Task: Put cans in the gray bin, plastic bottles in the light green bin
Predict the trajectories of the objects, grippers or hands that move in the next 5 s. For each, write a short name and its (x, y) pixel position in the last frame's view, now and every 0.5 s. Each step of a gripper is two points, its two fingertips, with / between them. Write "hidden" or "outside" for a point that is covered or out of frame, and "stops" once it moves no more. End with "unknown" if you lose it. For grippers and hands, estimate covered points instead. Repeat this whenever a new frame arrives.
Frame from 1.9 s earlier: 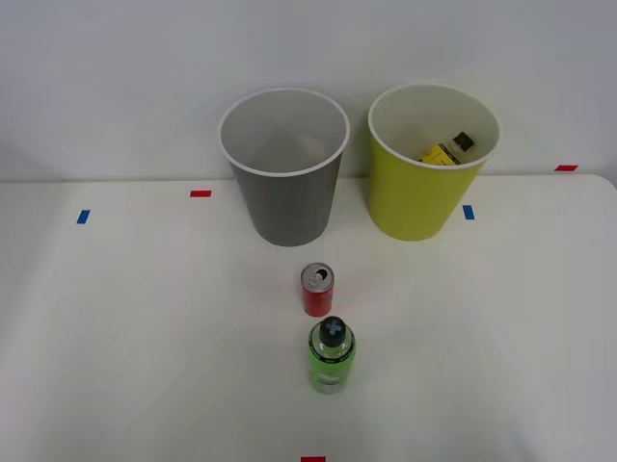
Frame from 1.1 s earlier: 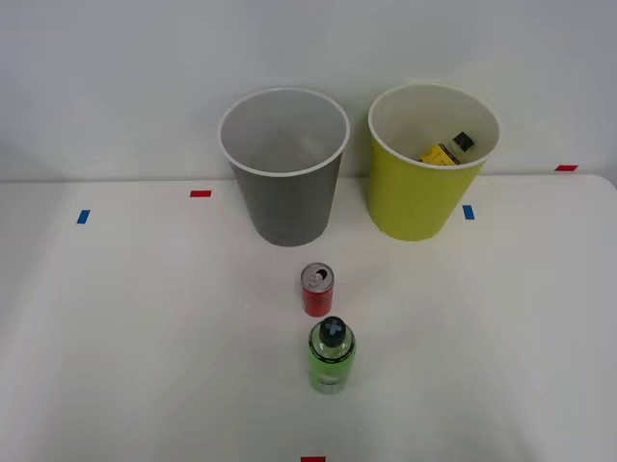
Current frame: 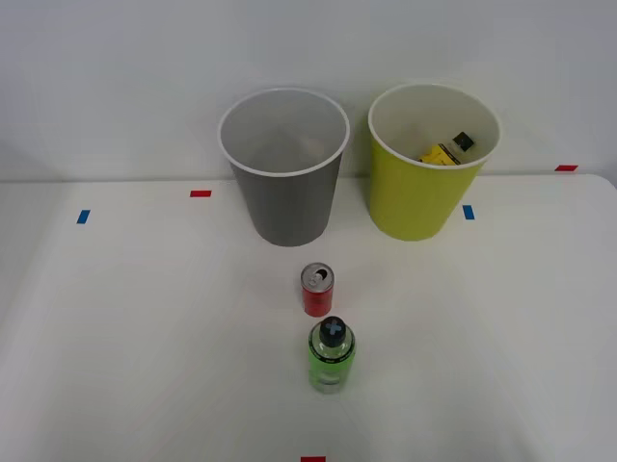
robot's right gripper: outside outside outside outside outside outside outside/(489, 445) (355, 424)/(419, 383) (327, 392)/(385, 349) (309, 373)/(367, 332) (300, 361)/(357, 321)

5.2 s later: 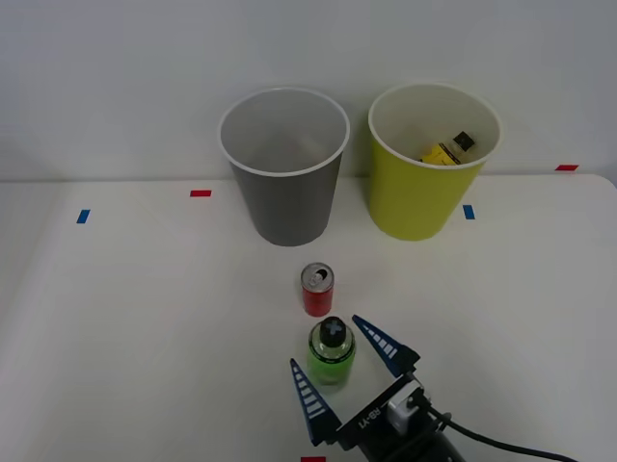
green-labeled plastic bottle: (332, 356) (332, 356) (332, 356) (332, 356) (336, 352) (344, 351) (354, 339) (381, 262) (421, 138) (455, 59) (457, 40)
robot's right gripper: (297, 363)/(354, 323) (297, 360)/(355, 320) (297, 351)/(356, 314) (292, 349)/(350, 313) (308, 331)/(343, 311) (325, 326)/(338, 319) (342, 324)/(357, 318) (366, 241)/(381, 238) (415, 98)/(428, 101) (468, 3)/(480, 9) outside/(474, 3)

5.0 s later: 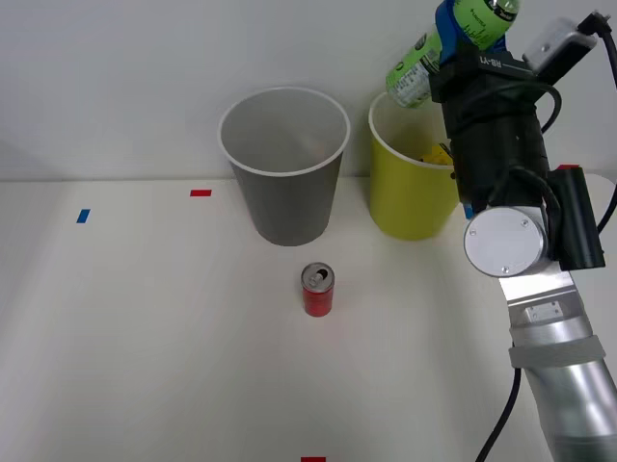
green-labeled plastic bottle: (457, 40) (477, 48) (466, 63) (447, 103) (426, 159) stops
robot's right gripper: outside/(474, 3) (473, 15)/(487, 17) (471, 16)/(485, 18) (437, 14)/(500, 24) (431, 14)/(496, 25) outside/(505, 11) (463, 59)/(530, 69) (493, 181)/(562, 190) (494, 311)/(581, 309) (507, 422)/(593, 421) outside

